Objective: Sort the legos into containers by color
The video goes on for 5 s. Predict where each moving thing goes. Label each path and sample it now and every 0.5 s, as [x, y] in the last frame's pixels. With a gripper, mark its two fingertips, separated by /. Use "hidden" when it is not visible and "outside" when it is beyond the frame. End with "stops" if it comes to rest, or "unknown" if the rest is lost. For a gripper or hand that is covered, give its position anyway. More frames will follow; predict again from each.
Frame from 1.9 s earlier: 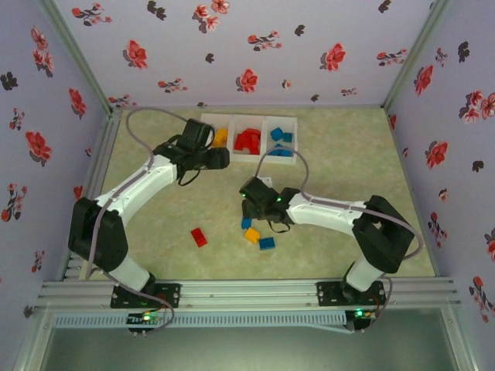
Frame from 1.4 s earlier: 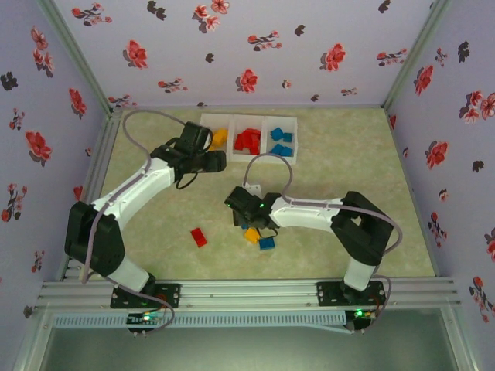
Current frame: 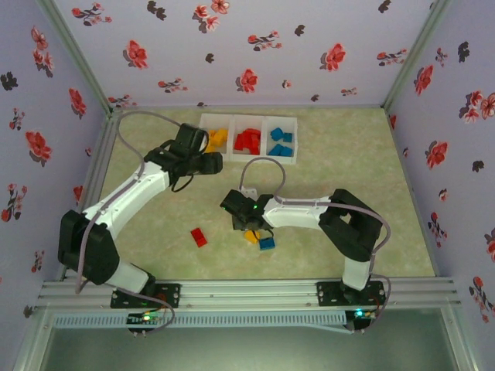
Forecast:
robot's left gripper: [199, 162]/[217, 162] [198, 162]/[216, 161] [195, 163]/[214, 162] [195, 167]/[213, 166] [196, 170]/[214, 169] [201, 173]/[220, 173] [214, 201]/[234, 203] [229, 222]/[249, 218] [244, 223]/[263, 223] [241, 228]/[259, 236] [244, 231]/[260, 241]
robot's right gripper: [240, 220]/[252, 219] [243, 222]/[253, 220] [247, 201]/[256, 199] [274, 147]/[283, 147] [273, 130]/[284, 130] [275, 138]/[290, 138] [280, 160]/[295, 161] [278, 172]/[294, 175] [279, 176]/[295, 178] stops

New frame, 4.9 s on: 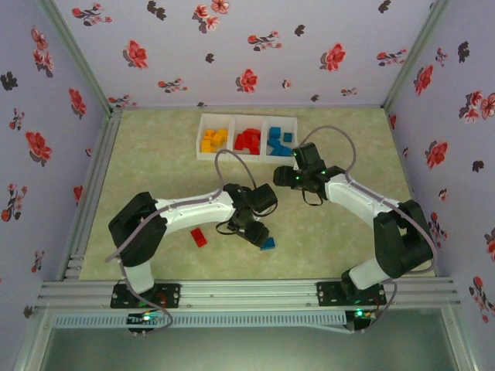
yellow lego brick: hidden [252, 235] [252, 235] [239, 219] hidden hidden hidden hidden hidden [219, 125] [219, 125]
robot's left gripper: [243, 231]/[259, 240] [245, 231]/[259, 240] [245, 230]/[256, 238] [238, 220]/[247, 224] [216, 164]/[226, 166] [211, 132]/[220, 133] [212, 121]/[222, 123] [208, 120]/[224, 123] [203, 126]/[222, 128] [203, 154]/[223, 155] [200, 155]/[220, 156]
robot's right gripper: [278, 177]/[295, 180] [278, 177]/[295, 180] [278, 178]/[295, 180] [279, 178]/[295, 180] [282, 178]/[299, 181] [284, 182]/[302, 185] [286, 186]/[304, 188] [286, 190]/[304, 192] [269, 218]/[288, 217] [258, 238]/[279, 235] [257, 240]/[276, 238]

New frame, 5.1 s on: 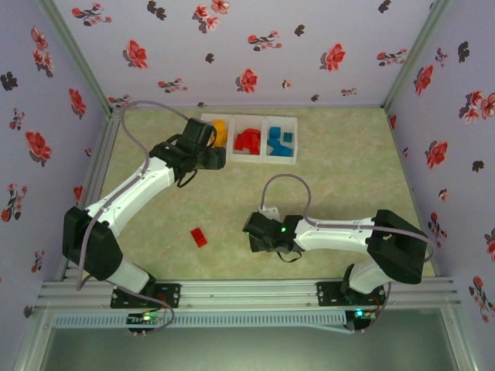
robot's left gripper: [200, 155]/[219, 156] [199, 155]/[219, 156] [195, 161]/[215, 162] [196, 167]/[216, 168] [191, 178]/[211, 179] [179, 201]/[199, 197] [181, 220]/[202, 213] [187, 236]/[207, 228] [190, 240]/[202, 235] [192, 239]/[200, 235] [216, 203]/[225, 202]
robot's right gripper: [257, 241]/[276, 238] [260, 243]/[274, 241] [266, 212]/[279, 210] [285, 137]/[299, 137] [274, 124]/[289, 125] [277, 137]/[293, 137] [282, 168]/[299, 168] [285, 175]/[303, 175] [286, 175]/[303, 176] [286, 177]/[304, 178] [290, 181]/[307, 183]

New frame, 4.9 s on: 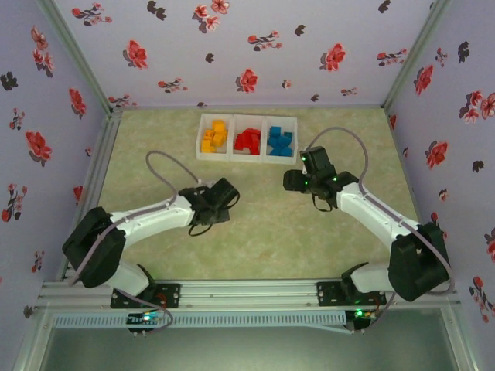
robot's left gripper: [211, 213]/[220, 212] [231, 164]/[240, 164] [240, 127]/[248, 129] [234, 121]/[241, 122] [236, 121]/[245, 122] [231, 124]/[248, 127] [194, 96]/[223, 100] [150, 110]/[184, 111] [108, 165]/[139, 158] [124, 187]/[151, 180] [133, 176]/[159, 172]
robot's right gripper: [289, 180]/[306, 181] [293, 184]/[310, 185] [296, 187]/[313, 189] [292, 193]/[308, 195] [289, 195]/[306, 196] [288, 196]/[306, 197] [297, 170]/[321, 172] [321, 147]/[350, 154] [334, 150]/[361, 160] [337, 155]/[363, 166] [340, 168]/[367, 176]

